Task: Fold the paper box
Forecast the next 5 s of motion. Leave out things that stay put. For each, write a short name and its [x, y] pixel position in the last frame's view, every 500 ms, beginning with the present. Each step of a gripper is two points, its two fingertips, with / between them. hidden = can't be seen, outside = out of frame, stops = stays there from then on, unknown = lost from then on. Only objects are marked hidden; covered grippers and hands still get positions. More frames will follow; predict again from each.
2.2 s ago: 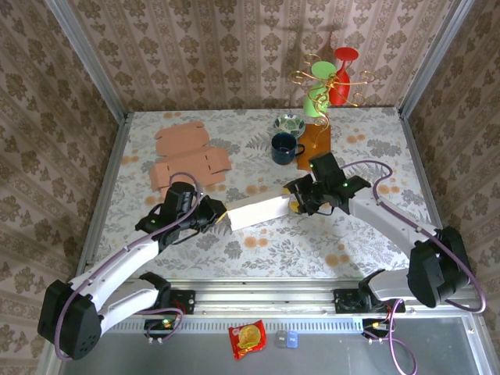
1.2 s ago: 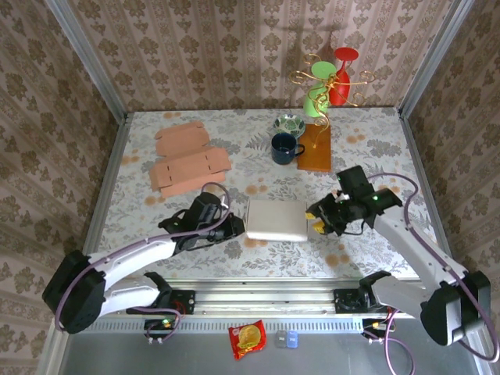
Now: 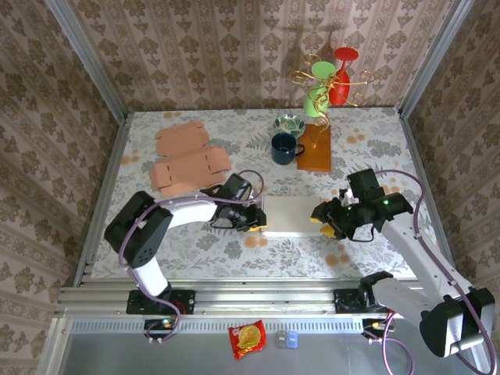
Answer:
white paper box: [292, 216] [317, 208] [336, 202] stops
salmon pink cardboard box: [187, 159] [187, 159] [187, 159] [187, 159] [187, 159] [202, 164] [238, 195] stops
robot's left gripper: [261, 227]/[265, 225] [301, 212]/[304, 211] [296, 204]/[303, 202] [183, 166]/[190, 161] [171, 177]/[177, 171] [194, 183]/[198, 179] [228, 216]/[232, 212] [213, 195]/[219, 189] [201, 188]/[207, 182] [210, 197]/[216, 193] [210, 198]/[216, 194]
robot's right gripper: [312, 219]/[321, 229] [325, 219]/[335, 228] [331, 216]/[340, 225] [306, 200]/[315, 207] [286, 189]/[295, 195] [285, 190]/[294, 196] [281, 197]/[289, 205] [281, 205]/[286, 216] [273, 201]/[276, 212] stops

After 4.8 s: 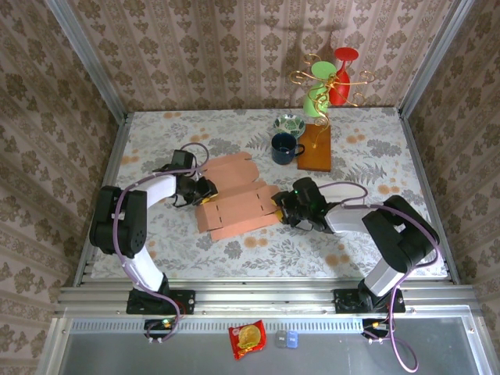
salmon pink cardboard box: [236, 196] [237, 192] [237, 188] [239, 182] [241, 182] [242, 181] [242, 179] [243, 177] [243, 176] [246, 172] [251, 173]
robot's left gripper: [210, 198]/[216, 194] [210, 198]/[216, 195] [215, 187]/[225, 189] [219, 208]/[239, 230] [213, 190]/[234, 212] [226, 192]/[231, 198] [230, 193]/[230, 194] [234, 193]/[234, 194] [234, 192]/[234, 192] [210, 176]/[237, 195] [201, 177]/[228, 192]
robot's right gripper: [272, 201]/[276, 211] [274, 205]/[274, 206] [274, 194]/[274, 195] [275, 177]/[276, 177] [278, 181]/[279, 181] [279, 180]/[279, 181] [289, 162]/[292, 173] [259, 167]/[265, 180] [258, 175]/[259, 175] [266, 166]/[266, 167] [266, 162]/[267, 163]

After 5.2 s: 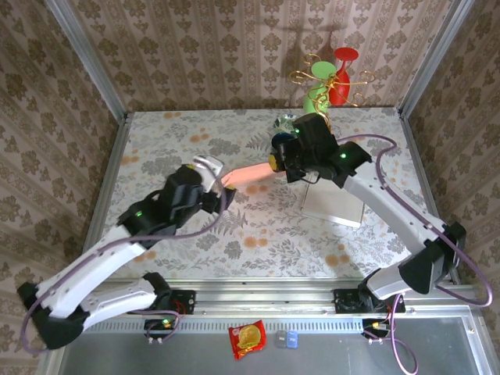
salmon pink cardboard box: [252, 173] [261, 198] [257, 207] [257, 207] [256, 207] [254, 204] [254, 201] [254, 201] [255, 202] [258, 202] [260, 202]
robot's left gripper: [200, 170]/[229, 186] [184, 145]/[208, 144] [222, 177]/[237, 171] [229, 197]/[248, 189] [210, 188]/[228, 176] [198, 180]/[215, 171] [197, 204]/[206, 203] [196, 210]/[207, 208] [194, 205]/[207, 204] [204, 203]/[216, 203] [214, 202]/[226, 205]
robot's right gripper: [271, 161]/[271, 162] [280, 159]/[280, 160] [261, 171]/[261, 172] [263, 169]/[263, 170] [268, 174]/[268, 175] [258, 162]/[258, 163] [253, 173]/[253, 174] stops

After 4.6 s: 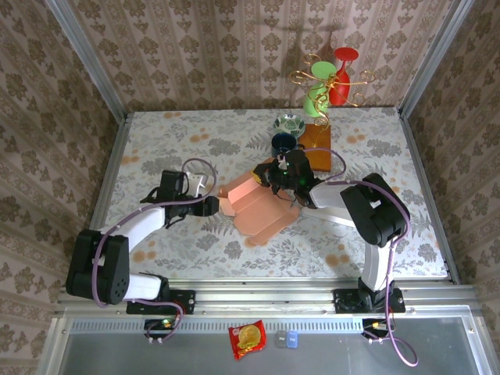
salmon pink cardboard box: [259, 202] [260, 202] [261, 203] [260, 204] [260, 205] [257, 208] [254, 210] [252, 195] [249, 179] [253, 175] [255, 175]
robot's left gripper: [207, 203]/[219, 204] [216, 202]/[228, 205] [225, 203]/[235, 206] [227, 205]/[235, 207] [225, 205]/[234, 207] [228, 204]/[229, 204] [226, 202]/[227, 202] [224, 190]/[225, 190] [222, 173]/[223, 173] [238, 172]/[239, 172] [239, 176]/[239, 175]
robot's right gripper: [251, 172]/[251, 172] [251, 172]/[251, 172] [252, 173]/[252, 174] [251, 174]/[251, 175] [251, 177]/[251, 177] [252, 176]/[252, 176] [252, 174]/[254, 181] [266, 146]/[273, 161] [296, 140]/[303, 148] [287, 140]/[293, 145] [280, 142]/[286, 145]

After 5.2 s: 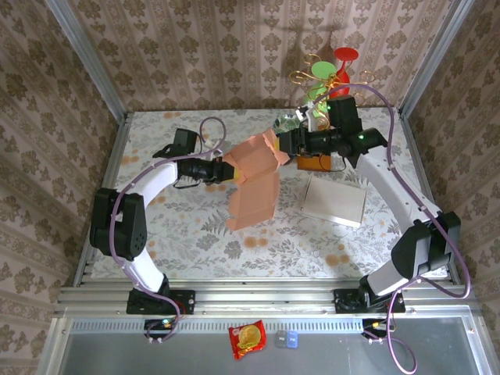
salmon pink cardboard box: [255, 177] [253, 180] [255, 185] [259, 190] [264, 191] [268, 192] [265, 196] [257, 204] [252, 211] stops
robot's left gripper: [238, 176]/[239, 176] [237, 177]/[237, 177] [236, 181]/[236, 181] [236, 182]/[237, 182] [238, 181]/[239, 181] [242, 180]/[243, 180] [238, 191]/[239, 191] [234, 200]/[237, 199] [231, 200]/[234, 199] [233, 199]/[234, 199] [221, 198]/[232, 195]
robot's right gripper: [274, 146]/[281, 148] [267, 154]/[276, 153] [268, 160]/[277, 157] [278, 163]/[284, 160] [284, 160]/[285, 160] [288, 159]/[289, 158] [283, 173]/[284, 172] [277, 183]/[278, 183] [275, 186]/[276, 186] stops

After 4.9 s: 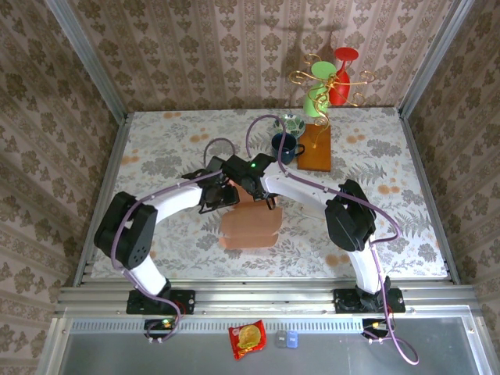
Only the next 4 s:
robot's left gripper: [224, 201]/[234, 199] [218, 194]/[228, 191] [225, 190]/[233, 188] [235, 189]/[236, 189] [232, 191]/[232, 191] [224, 194]/[234, 191] [219, 191]/[238, 183] [204, 175]/[222, 168] [176, 196]/[196, 187]
robot's right gripper: [276, 187]/[276, 187] [276, 188]/[277, 188] [278, 187]/[278, 187] [278, 188]/[278, 187] [276, 189]/[277, 188] [276, 191]/[277, 191] [278, 191]/[279, 191] [288, 198]/[289, 198] [283, 213]/[284, 213]

